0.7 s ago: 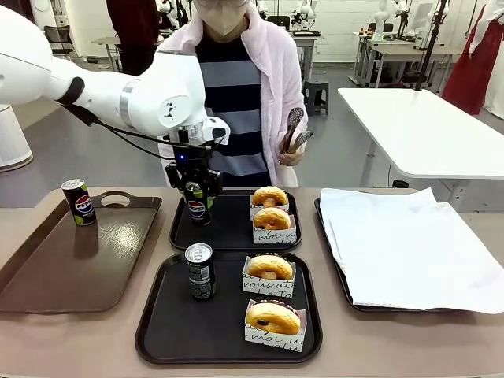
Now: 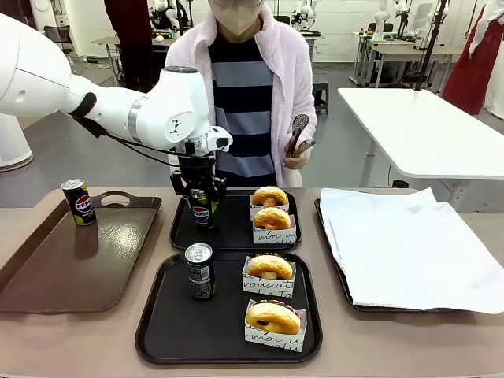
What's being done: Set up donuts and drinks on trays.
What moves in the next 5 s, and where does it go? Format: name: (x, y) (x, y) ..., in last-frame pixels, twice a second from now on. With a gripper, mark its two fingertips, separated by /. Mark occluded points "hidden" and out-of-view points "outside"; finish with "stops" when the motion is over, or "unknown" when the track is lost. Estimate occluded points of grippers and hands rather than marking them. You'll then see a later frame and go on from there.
metal serving tongs: (298, 139) (303, 145) (305, 149) (304, 150) (303, 150) (301, 150) (300, 151) stops
robot's left gripper: (214, 211)/(192, 206) (218, 210)/(190, 205) (215, 201)/(185, 194) (192, 198)/(159, 188) (189, 201)/(156, 191) (147, 201)/(113, 194) (83, 204)/(49, 197) (83, 203)/(48, 198) (85, 168)/(68, 187) outside outside

